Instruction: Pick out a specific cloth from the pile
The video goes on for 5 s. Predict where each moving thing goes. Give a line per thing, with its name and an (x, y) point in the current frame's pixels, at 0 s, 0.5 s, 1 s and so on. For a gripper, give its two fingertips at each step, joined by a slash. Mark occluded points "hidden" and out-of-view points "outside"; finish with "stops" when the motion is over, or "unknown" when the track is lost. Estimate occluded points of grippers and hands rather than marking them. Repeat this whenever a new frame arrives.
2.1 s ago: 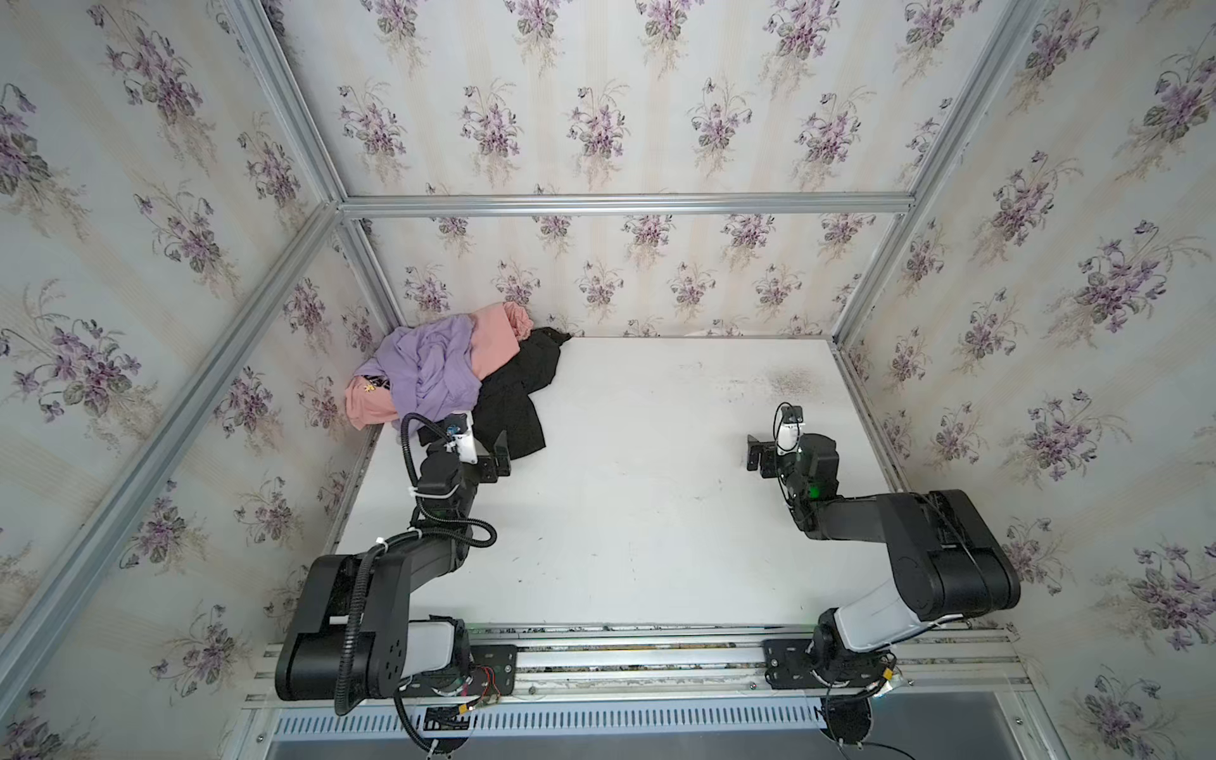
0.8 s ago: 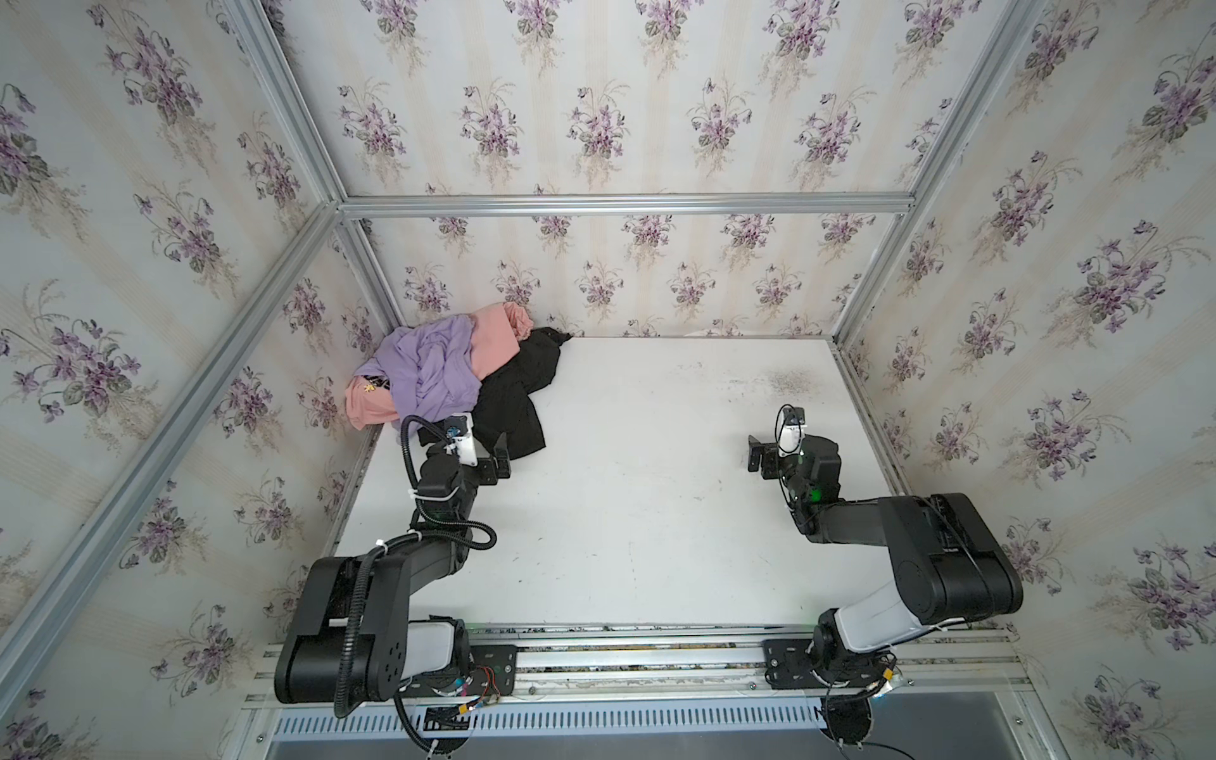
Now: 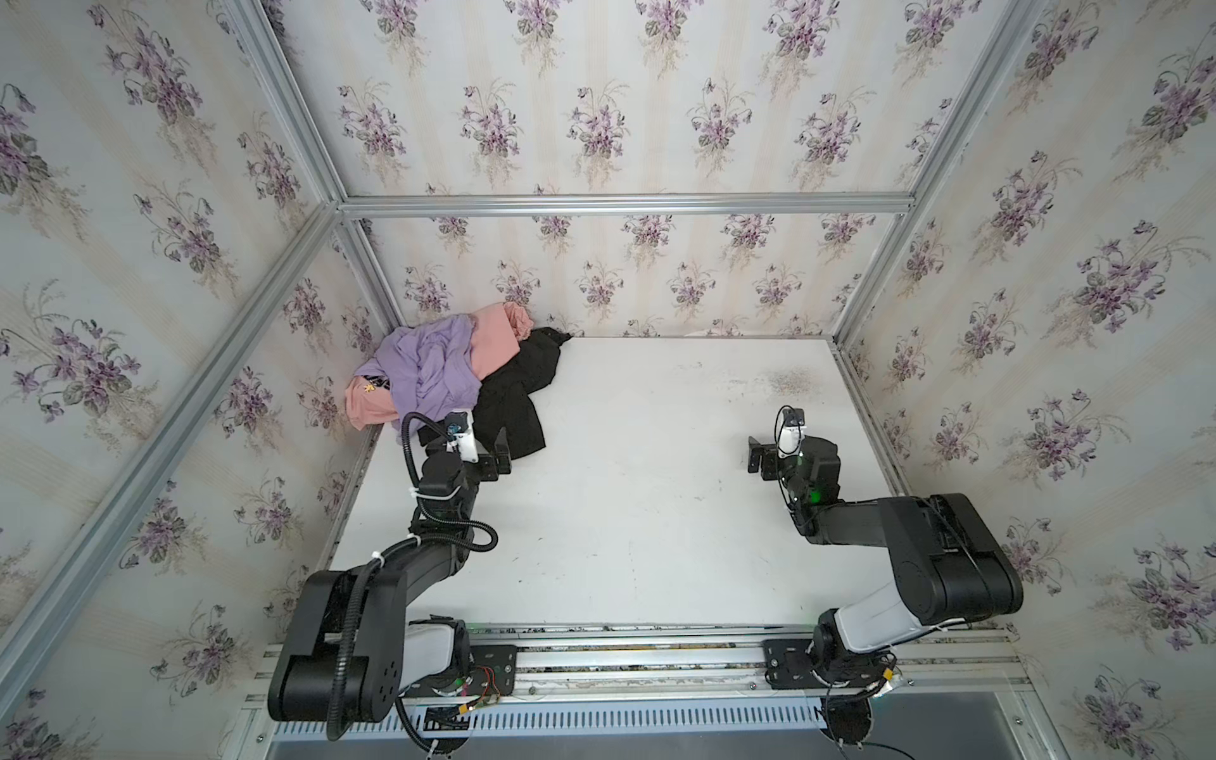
left gripper: (467, 429)/(504, 427) (451, 410)/(489, 406) (443, 388)/(479, 382) (454, 392)/(487, 394) (465, 397)/(494, 408) (464, 402)/(485, 412) (464, 405)/(477, 412) (469, 406)/(475, 411) (471, 399)/(477, 403) (469, 385)/(474, 389) (466, 370)/(472, 374)
right gripper: (751, 437)/(781, 437) (745, 425)/(776, 425) (722, 412)/(752, 410) (666, 430)/(694, 424) (610, 449)/(638, 438) (590, 457)/(619, 445) (578, 465)/(609, 452) stops

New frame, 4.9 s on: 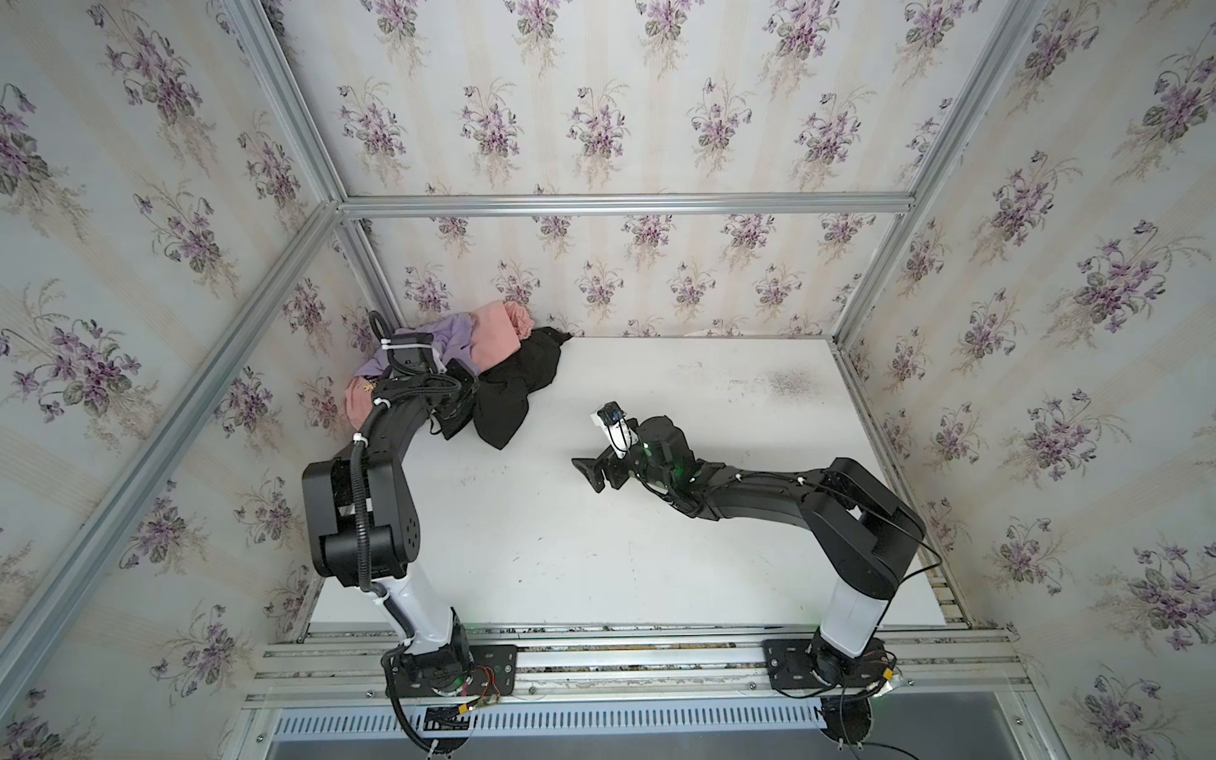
black cloth: (504, 388) (504, 386) (507, 382) (512, 379) (519, 376) (521, 374) (523, 372) (526, 375) (533, 390) (535, 416) (534, 418)
left gripper: (465, 372)/(471, 376) (467, 363)/(473, 367) (467, 353)/(473, 357) (472, 344)/(478, 348) (477, 331)/(483, 334) (477, 325)/(483, 329) (477, 317)/(483, 321) (480, 312)/(486, 318) (488, 318)/(491, 324) (494, 337)/(496, 342) (496, 338)/(498, 344)
right gripper: (572, 458)/(602, 446) (574, 460)/(604, 448) (576, 460)/(606, 448) (576, 460)/(606, 448) (576, 460)/(606, 448) (580, 456)/(612, 445) (595, 439)/(627, 429) (607, 444)/(635, 432) (607, 459)/(634, 442) (591, 461)/(611, 440) (570, 458)/(587, 434)

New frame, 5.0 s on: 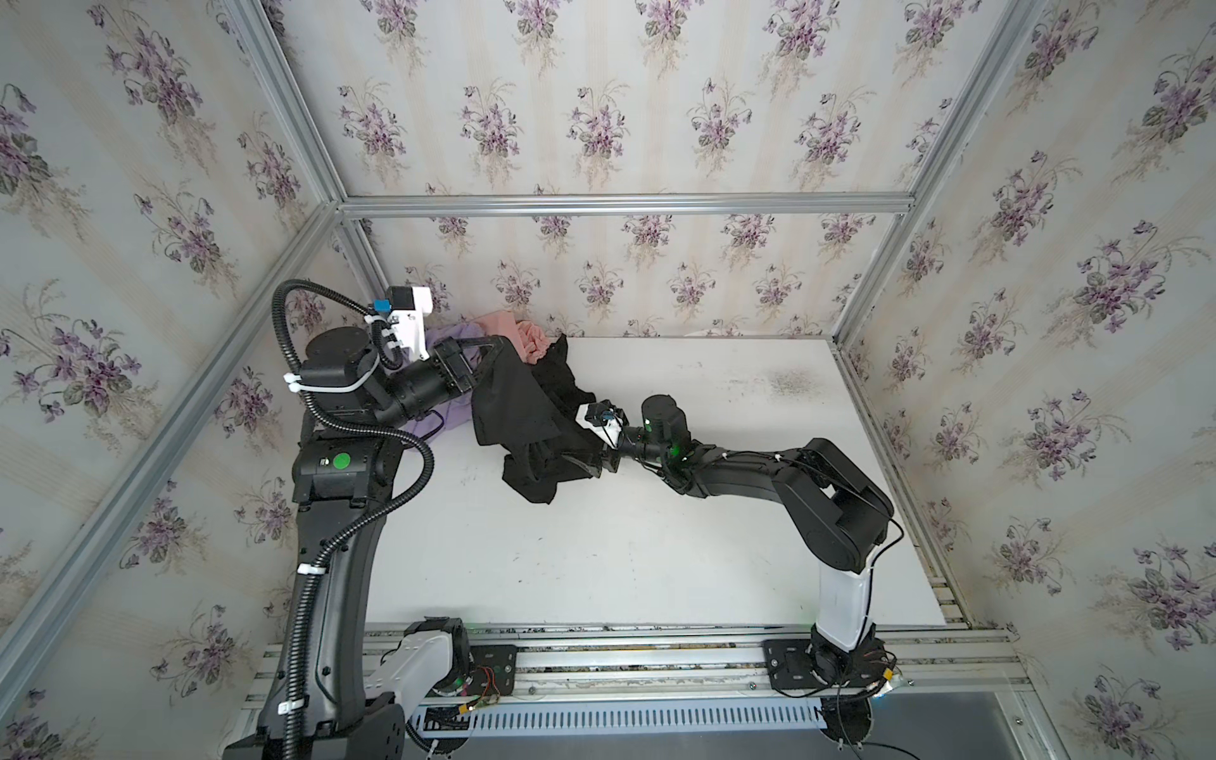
black cloth: (534, 418) (534, 419) (534, 420) (536, 420) (539, 420) (538, 414) (544, 412) (557, 402) (580, 407) (631, 417) (636, 439)
left gripper: (496, 338)/(498, 344) (496, 340)/(498, 345) (496, 340)/(498, 346) (496, 340)/(498, 346) (494, 338)/(495, 343) (488, 328)/(490, 334) (480, 317)/(482, 322) (476, 305)/(479, 311) (480, 296)/(484, 301) (499, 303)/(503, 308) (522, 335)/(525, 341)
right gripper: (568, 458)/(585, 433) (567, 447)/(576, 433) (569, 439)/(572, 434) (570, 436)/(574, 430) (576, 424)/(580, 418) (588, 401)/(592, 395) (608, 375)/(612, 370) (633, 363)/(637, 357) (678, 356)/(682, 350) (743, 373)/(749, 366) (731, 394)/(735, 387)

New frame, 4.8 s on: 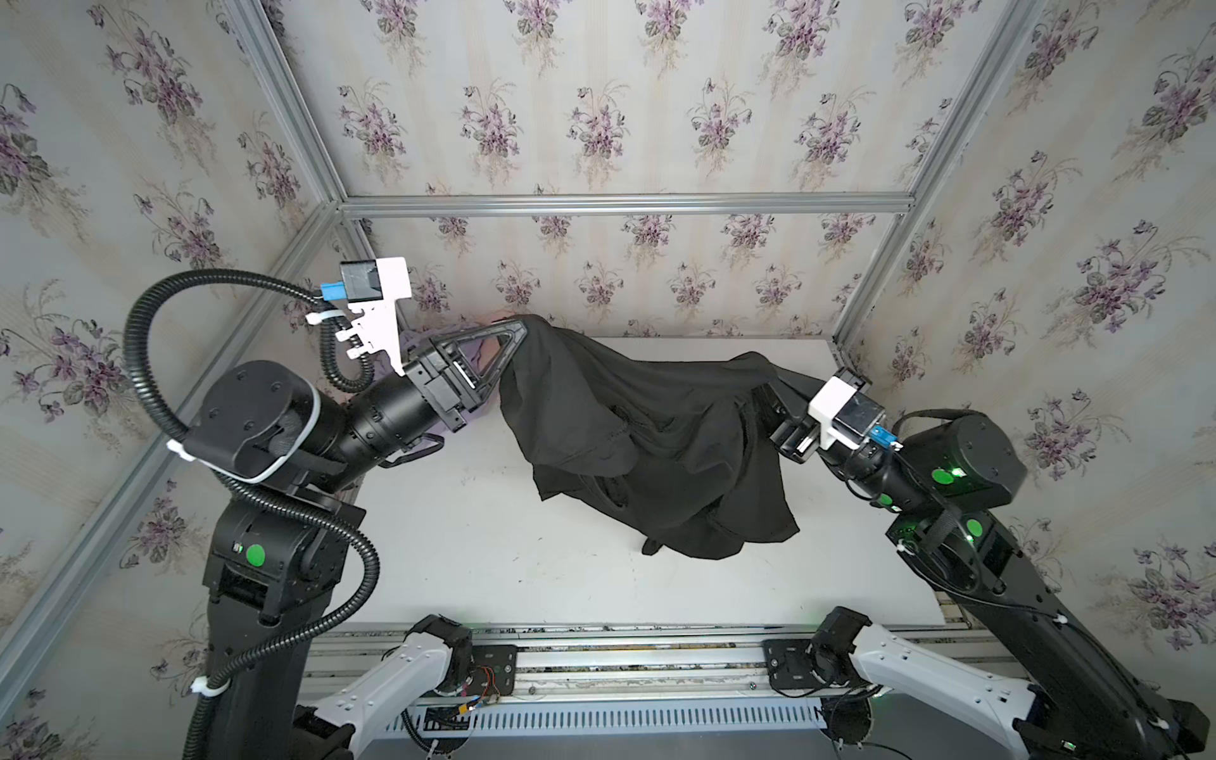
black cloth: (656, 435) (608, 445) (607, 446) (610, 462) (615, 487) (616, 503) stops
left gripper: (521, 325)/(524, 331) (524, 350)/(526, 355) (520, 365)/(522, 370) (520, 391)/(522, 396) (523, 424)/(525, 429) (527, 447)/(529, 453) (528, 455)/(530, 461) (530, 460)/(531, 466) (533, 468)/(535, 474) (531, 459)/(543, 469) (515, 441)/(535, 452)
right gripper: (762, 389)/(768, 382) (684, 401)/(688, 395) (675, 408)/(678, 402) (685, 438)/(689, 432) (696, 479)/(700, 474) (699, 497)/(703, 491) (702, 491)/(705, 486) (700, 489)/(704, 483) (695, 483)/(700, 479) (683, 477)/(695, 468) (683, 457)/(705, 447)

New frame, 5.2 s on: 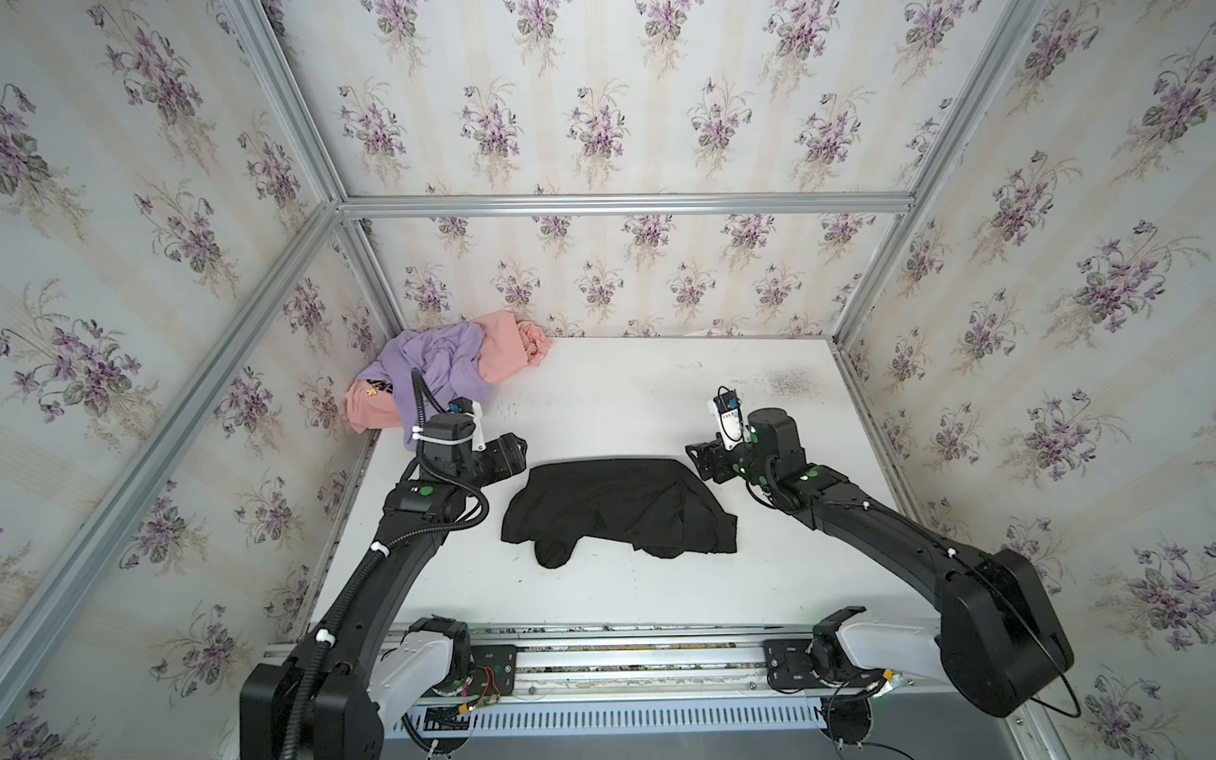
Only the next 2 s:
left gripper: (507, 435)/(528, 445) (473, 433)/(502, 433) (458, 443)/(490, 441) (465, 440)/(501, 438) (464, 433)/(500, 431)
right gripper: (686, 448)/(711, 439) (728, 465)/(752, 458) (749, 437)/(777, 437) stops

